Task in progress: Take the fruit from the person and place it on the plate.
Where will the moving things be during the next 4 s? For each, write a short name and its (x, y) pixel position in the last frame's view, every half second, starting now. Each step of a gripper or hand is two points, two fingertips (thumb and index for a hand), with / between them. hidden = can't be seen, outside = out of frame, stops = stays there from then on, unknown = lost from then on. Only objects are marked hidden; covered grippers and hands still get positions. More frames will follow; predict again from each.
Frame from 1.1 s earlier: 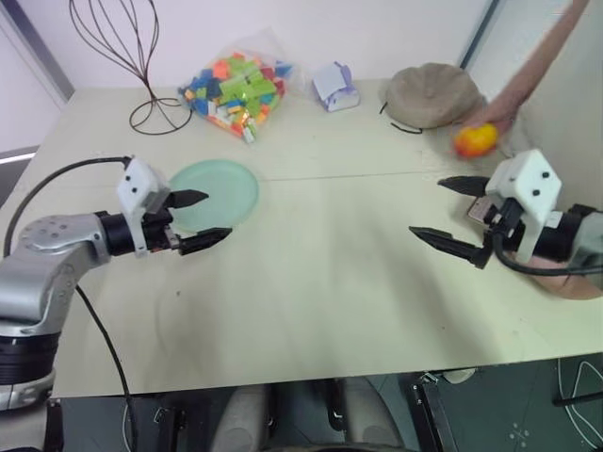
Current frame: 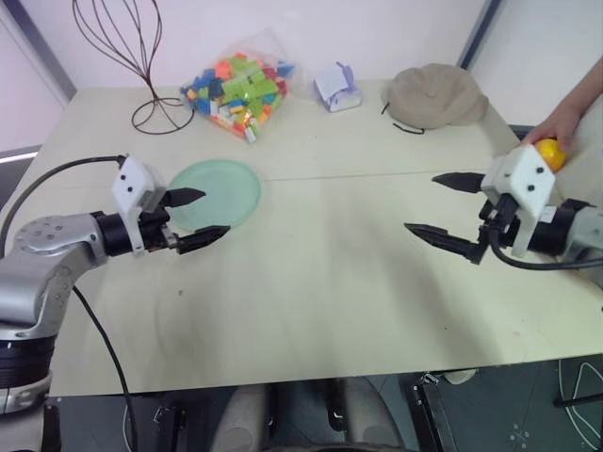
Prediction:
yellow-red round fruit: (546, 155) (423, 104) (242, 102) (229, 111) (227, 102) (222, 102) (224, 111) (224, 157) (223, 194)
left gripper: (206, 193)/(231, 227) (207, 193)/(232, 227) (201, 158)/(233, 190) (183, 93)/(227, 121) (193, 90)/(236, 114) (201, 91)/(243, 111) (204, 103)/(243, 118) (204, 149)/(240, 164) (204, 186)/(236, 202)
human hand: (521, 146)/(528, 156) (416, 82)/(411, 97) (231, 75)/(237, 94) (215, 84)/(224, 102) (216, 76)/(223, 93) (210, 76)/(220, 93) (237, 84)/(245, 98) (369, 125)/(369, 125) (474, 158)/(468, 147)

